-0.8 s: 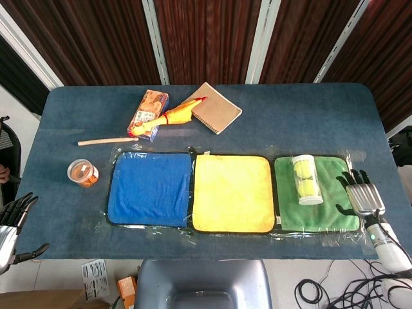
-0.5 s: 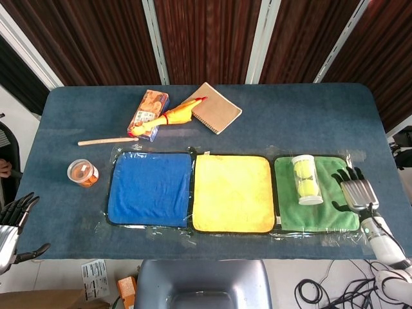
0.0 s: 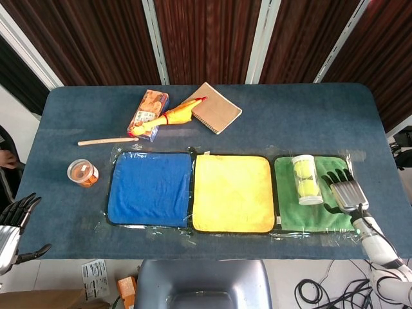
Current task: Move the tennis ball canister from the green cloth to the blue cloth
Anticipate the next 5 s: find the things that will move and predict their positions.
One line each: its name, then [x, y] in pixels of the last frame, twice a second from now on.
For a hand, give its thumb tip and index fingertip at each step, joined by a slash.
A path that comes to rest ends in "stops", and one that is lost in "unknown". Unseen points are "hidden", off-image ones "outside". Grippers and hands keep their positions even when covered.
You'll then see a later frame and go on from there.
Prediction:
clear tennis ball canister: [307, 180] [298, 181] [285, 181] [269, 181] [257, 180] [244, 180] [231, 180] [218, 180] [204, 180] [182, 180] [161, 179]
left robot hand: [51, 245]/[41, 198] [48, 245]/[37, 198] [46, 244]/[33, 197] [44, 245]/[31, 198] [43, 245]/[30, 198] stops
right robot hand: [324, 205]/[322, 176] [313, 204]/[310, 175] [301, 206]/[296, 177] [288, 211]/[282, 182] [278, 213]/[269, 182] [265, 209]/[255, 180] [252, 206]/[242, 179] [239, 203]/[229, 177] [225, 201]/[216, 175] [210, 200]/[201, 174] [197, 201]/[189, 175]

